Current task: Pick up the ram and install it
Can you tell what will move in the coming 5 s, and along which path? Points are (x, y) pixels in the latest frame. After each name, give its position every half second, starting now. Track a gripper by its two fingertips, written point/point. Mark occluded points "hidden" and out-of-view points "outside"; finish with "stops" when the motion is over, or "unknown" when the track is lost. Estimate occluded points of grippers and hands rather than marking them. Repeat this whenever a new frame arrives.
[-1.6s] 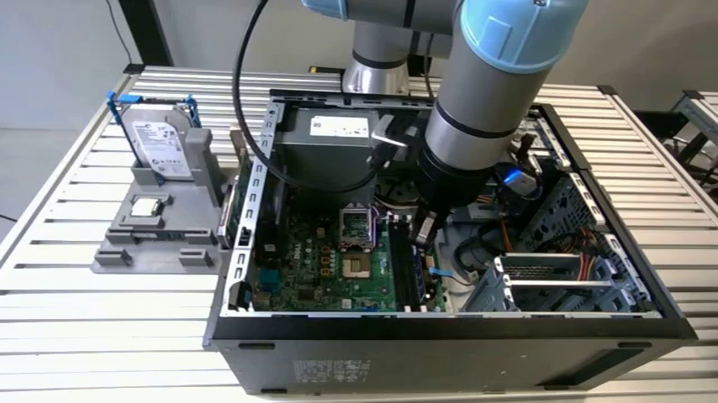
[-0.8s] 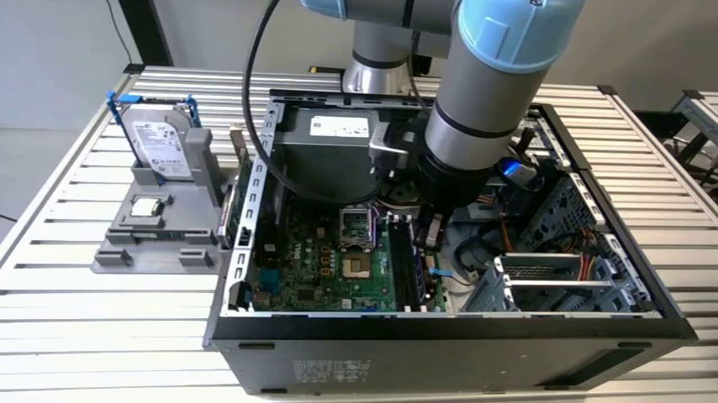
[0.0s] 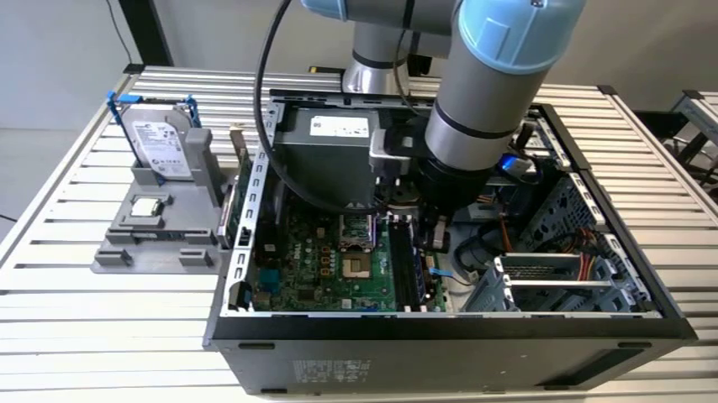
gripper: (420, 244)/(420, 244) (420, 245)/(420, 245) (419, 246)/(419, 246) (419, 247)/(419, 247) (419, 248)/(419, 248) (418, 252)/(418, 252) (417, 254)/(417, 254) (420, 246)/(420, 246) (423, 236)/(423, 236) (427, 225)/(427, 225) (431, 214)/(431, 214)

